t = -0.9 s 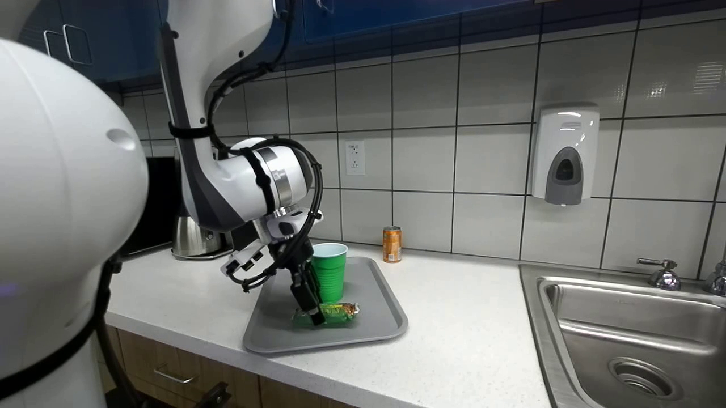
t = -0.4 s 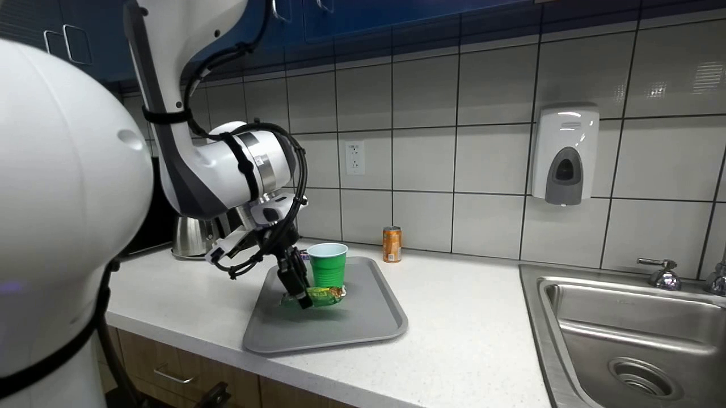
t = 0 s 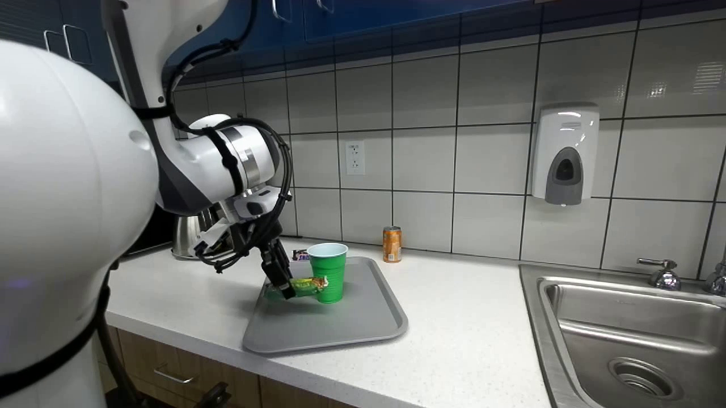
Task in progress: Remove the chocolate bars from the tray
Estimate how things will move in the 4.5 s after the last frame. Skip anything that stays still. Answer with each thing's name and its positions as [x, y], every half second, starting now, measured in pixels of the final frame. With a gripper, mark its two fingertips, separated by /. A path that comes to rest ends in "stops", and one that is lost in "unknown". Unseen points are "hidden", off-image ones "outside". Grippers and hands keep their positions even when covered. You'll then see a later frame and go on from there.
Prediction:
green wrapped snack bar: [296, 288] [276, 280] [258, 269] [240, 269] [228, 273] [225, 277] [221, 282] [220, 284] stops
gripper: [290, 295]/[290, 287] [271, 288]/[271, 280] [254, 275]/[253, 268] [238, 274]/[235, 267] [227, 278]/[223, 272] [221, 281]/[217, 275] [220, 282]/[215, 276] [219, 282]/[211, 272] [220, 275]/[210, 262] [222, 261]/[210, 249]

